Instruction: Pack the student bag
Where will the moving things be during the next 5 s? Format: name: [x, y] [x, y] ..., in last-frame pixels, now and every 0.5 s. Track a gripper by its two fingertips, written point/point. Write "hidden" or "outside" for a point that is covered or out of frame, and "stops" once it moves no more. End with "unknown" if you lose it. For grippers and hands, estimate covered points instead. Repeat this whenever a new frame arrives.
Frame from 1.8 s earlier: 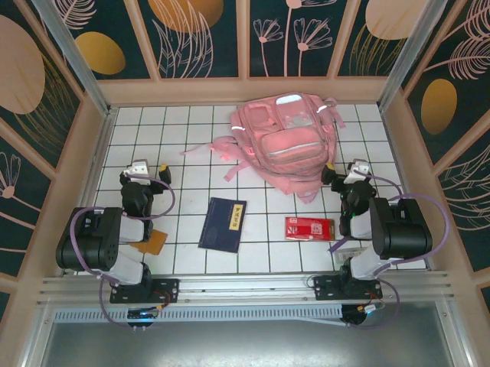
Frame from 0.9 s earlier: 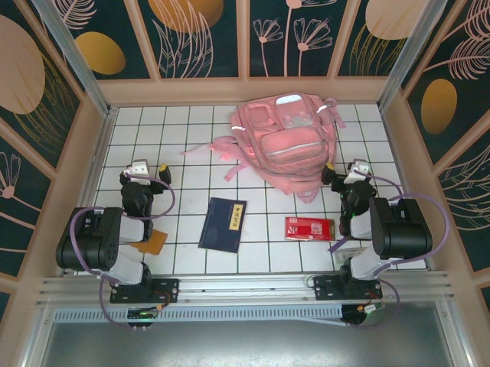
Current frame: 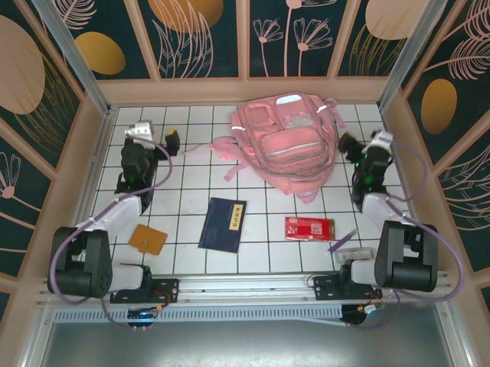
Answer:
pink backpack: [284, 143] [284, 143] [257, 142] [241, 141] [243, 142] [245, 143] [245, 141] [247, 144] [251, 144] [255, 144] [260, 144]
robot's left gripper: [143, 133]/[170, 131] [211, 159]/[232, 156] [206, 153]/[227, 145] [189, 155]/[212, 148] [224, 145]/[245, 155] [233, 149]/[244, 172] [242, 163]/[243, 166] [245, 156]/[245, 156] [243, 152]/[243, 152] [246, 145]/[246, 145] [256, 150]/[256, 150]
robot's right gripper: [348, 136]/[370, 146] [324, 160]/[331, 166] [249, 168]/[254, 170] [283, 156]/[293, 158] [281, 163]/[284, 162] [283, 163]/[283, 162] [285, 166]/[295, 165] [282, 169]/[289, 168] [285, 163]/[285, 163] [279, 172]/[280, 172] [257, 188]/[257, 188]

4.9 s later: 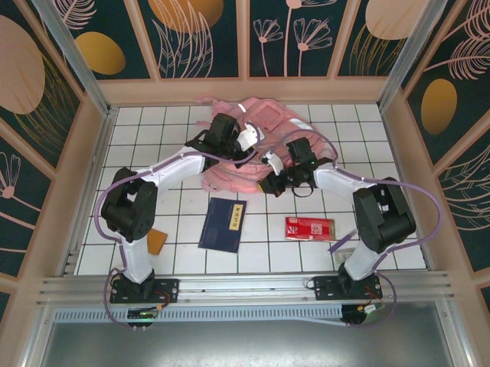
robot's left gripper: [255, 149]/[255, 149] [257, 147]/[261, 152] [239, 175]/[247, 181] [241, 194]/[251, 195] [246, 192]/[256, 193] [241, 191]/[252, 190] [239, 191]/[240, 191] [237, 194]/[241, 195] [236, 192]/[245, 195] [235, 190]/[235, 190] [219, 182]/[219, 182]
robot's right gripper: [258, 188]/[258, 188] [248, 199]/[253, 193] [273, 201]/[276, 186] [269, 189]/[270, 177] [270, 186]/[270, 186] [259, 179]/[259, 179] [256, 183]/[257, 176] [253, 195]/[253, 188] [251, 187]/[251, 187] [251, 186]/[251, 186] [266, 185]/[267, 185]

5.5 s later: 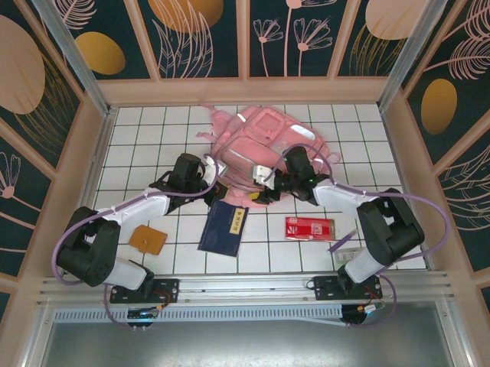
pink backpack: [266, 154] [271, 153] [279, 154] [282, 157] [283, 157] [284, 157] [285, 157] [285, 157] [285, 156] [284, 163] [285, 168]
robot's left gripper: [227, 189]/[228, 189] [226, 180]/[226, 180] [220, 169]/[220, 169] [232, 172]/[232, 173] [215, 164]/[229, 177] [224, 162]/[230, 178] [236, 171]/[239, 181] [230, 165]/[230, 165] [224, 153]/[224, 154] [207, 140]/[217, 150] [249, 157]/[252, 176]
robot's right gripper: [249, 195]/[251, 179] [255, 186]/[255, 185] [273, 188]/[274, 181] [245, 191]/[248, 175] [247, 194]/[248, 192] [254, 191]/[254, 190] [256, 192]/[256, 192] [267, 184]/[267, 183] [275, 184]/[275, 184] [275, 192]/[276, 183] [316, 155]/[334, 160]

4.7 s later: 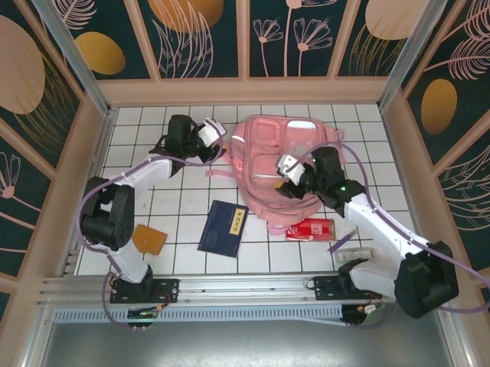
pink backpack: [284, 167] [285, 168] [286, 168] [285, 155] [262, 146] [245, 140] [239, 139] stops
dark blue book with yellow label: [224, 229] [224, 229] [224, 229] [224, 229] [224, 229] [224, 229] [223, 231] [219, 232] [219, 230] [221, 215] [226, 173]
robot's left gripper: [216, 134]/[225, 146] [261, 167]/[262, 186] [271, 170]/[271, 189] [268, 155]/[268, 156] [242, 118]/[242, 119] [222, 129]/[230, 134] [196, 186]/[220, 188] [192, 225]/[215, 222] [199, 225]/[209, 221] [216, 212]/[218, 211] [221, 155]/[223, 154]
robot's right gripper: [275, 184]/[282, 171] [336, 171]/[351, 183] [328, 178]/[343, 190] [320, 180]/[334, 191] [275, 185]/[287, 186] [241, 226]/[252, 224] [240, 223]/[247, 222] [237, 219]/[237, 219] [233, 219]/[234, 219] [231, 221]/[237, 220] [239, 179]/[261, 183]

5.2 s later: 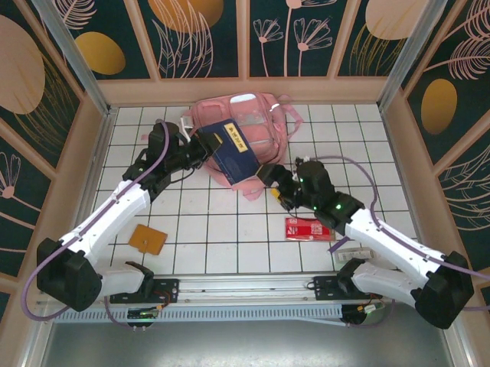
pink backpack: [237, 139] [237, 139] [237, 139] [237, 139] [237, 139] [237, 139] [237, 139] [242, 141] [251, 150] [256, 153] [257, 149]
dark blue book with yellow label: [230, 151] [232, 153] [232, 158] [233, 158] [250, 147] [301, 131] [333, 138] [317, 158] [297, 164] [267, 158] [249, 149]
robot's left gripper: [219, 142]/[221, 141] [220, 146]/[221, 144] [219, 154]/[219, 152] [219, 154]/[220, 152] [224, 154]/[224, 152] [228, 143]/[245, 148] [235, 148]/[246, 162] [250, 157]/[250, 157] [248, 125]/[248, 125] [253, 124]/[253, 125] [256, 125]/[256, 125]
robot's right gripper: [258, 174]/[271, 190] [249, 152]/[247, 172] [263, 145]/[262, 170] [255, 157]/[262, 183] [248, 163]/[248, 164] [325, 127]/[326, 129] [332, 148]/[333, 150] [325, 161]/[326, 162] [304, 175]/[305, 176] [278, 159]/[279, 160] [256, 145]/[257, 146]

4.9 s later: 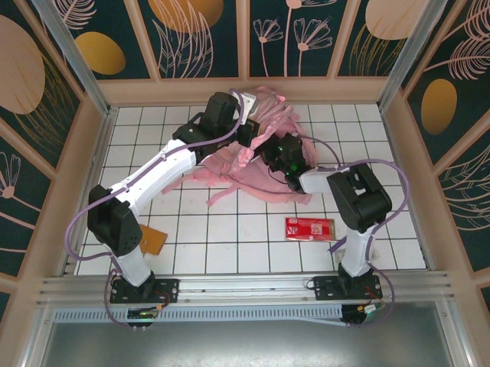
pink backpack: [258, 149] [252, 151] [251, 155] [248, 156] [245, 157] [242, 156] [240, 154] [239, 147] [238, 141] stops
dark blue book with yellow label: [249, 148] [249, 148] [247, 146] [241, 144] [236, 143] hidden hidden hidden hidden hidden hidden
robot's left gripper: [256, 125]/[256, 125] [248, 120]/[248, 120] [250, 121]/[250, 121] [251, 122]/[251, 122] [241, 129]/[242, 129] [243, 142]/[247, 145] [186, 120]/[213, 123] [198, 159]/[221, 161] [223, 153]/[244, 165] [202, 146]/[220, 162] [209, 140]/[231, 143]
robot's right gripper: [259, 145]/[260, 147] [258, 153]/[259, 154] [254, 148]/[255, 149] [247, 147]/[253, 156] [267, 161]/[276, 175] [293, 180]/[310, 190] [267, 188]/[282, 191] [270, 182]/[274, 183] [276, 150]/[287, 155] [284, 179]/[297, 185] [274, 174]/[285, 181]

